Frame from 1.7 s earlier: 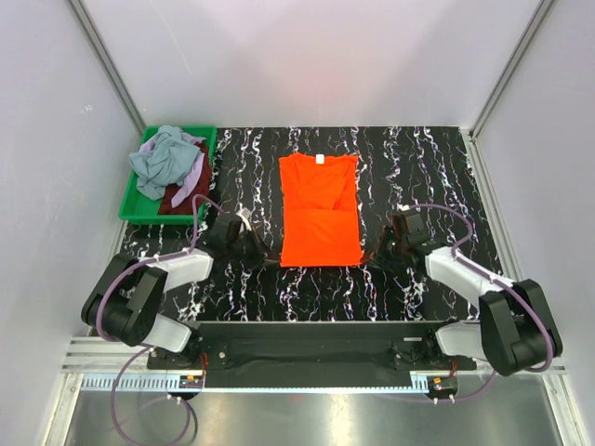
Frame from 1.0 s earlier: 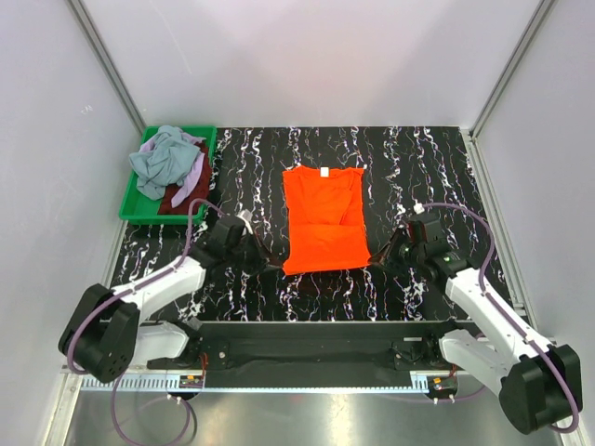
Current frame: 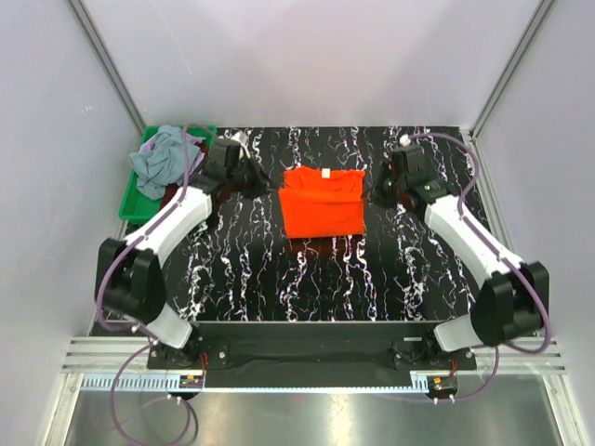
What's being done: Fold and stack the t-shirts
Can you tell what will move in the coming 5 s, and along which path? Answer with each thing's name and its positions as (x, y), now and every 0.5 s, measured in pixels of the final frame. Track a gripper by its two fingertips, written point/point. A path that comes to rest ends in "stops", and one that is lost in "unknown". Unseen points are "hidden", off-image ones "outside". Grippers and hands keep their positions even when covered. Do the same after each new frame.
orange t-shirt: (323, 203) (324, 197) (325, 190) (321, 179) (319, 174) (319, 174) (321, 177) (324, 199) (324, 205) (326, 201) (326, 201)
robot's left gripper: (277, 188)/(277, 188) (284, 159)/(284, 159) (290, 157)/(290, 157) (283, 140)/(283, 140) (257, 156)/(266, 150) (281, 192)/(293, 188) (284, 196)/(284, 196) (291, 229)/(291, 229) (288, 186)/(296, 184) (286, 186)/(293, 184) (283, 184)/(291, 181)
robot's right gripper: (364, 197)/(364, 197) (365, 174)/(365, 174) (363, 167)/(363, 167) (354, 149)/(355, 150) (347, 165)/(364, 172) (347, 189)/(361, 194) (353, 202)/(353, 202) (360, 227)/(363, 228) (356, 193)/(356, 193) (348, 190)/(348, 190) (351, 175)/(351, 175)

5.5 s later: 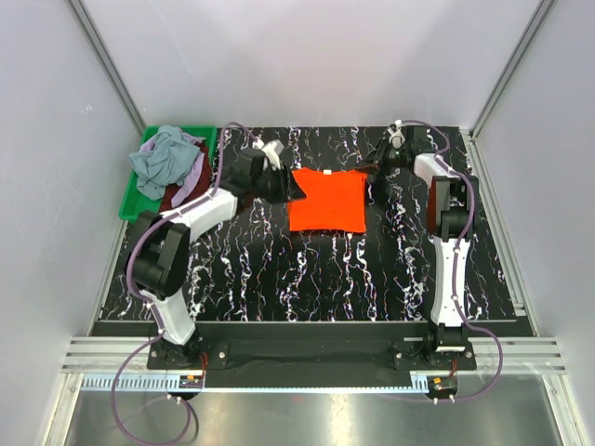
orange t-shirt: (326, 201) (326, 201) (326, 201) (326, 201) (326, 201) (329, 200) (361, 187) (400, 167) (416, 160) (424, 156) (427, 156)
robot's left gripper: (296, 197)/(304, 195) (296, 224)/(304, 223) (283, 232)/(293, 229) (233, 196)/(260, 193) (225, 226)/(254, 224) (231, 232)/(259, 229) (238, 230)/(264, 227) (246, 229)/(271, 227) (254, 223)/(278, 220) (252, 220)/(276, 218) (250, 221)/(273, 219)
robot's right gripper: (355, 168)/(357, 170) (360, 182)/(363, 185) (369, 213)/(372, 215) (342, 188)/(363, 196) (323, 193)/(346, 199) (332, 201)/(352, 201) (368, 187)/(387, 187) (402, 162)/(421, 159) (428, 156)/(448, 153) (415, 137)/(426, 137) (378, 150)/(378, 150)

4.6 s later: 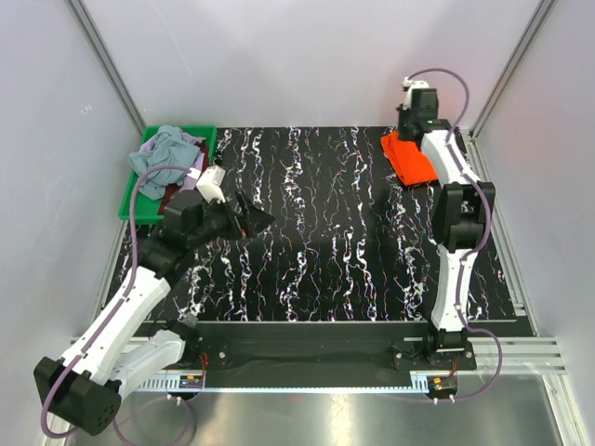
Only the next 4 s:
orange t-shirt: (424, 156) (428, 156) (428, 156) (432, 155) stops
robot's left gripper: (251, 220)/(274, 218) (250, 222)/(274, 220) (250, 225)/(274, 222) (248, 223)/(273, 220) (244, 223)/(269, 220) (240, 223)/(266, 221) (223, 208)/(250, 210) (218, 214)/(243, 220) (223, 215)/(249, 219)
robot's right gripper: (402, 134)/(404, 134) (378, 156)/(378, 156) (385, 154)/(385, 154) (397, 152)/(397, 152) (403, 150)/(403, 150) (377, 131)/(389, 132) (349, 134)/(379, 136) (363, 192)/(390, 199) (367, 190)/(394, 196)

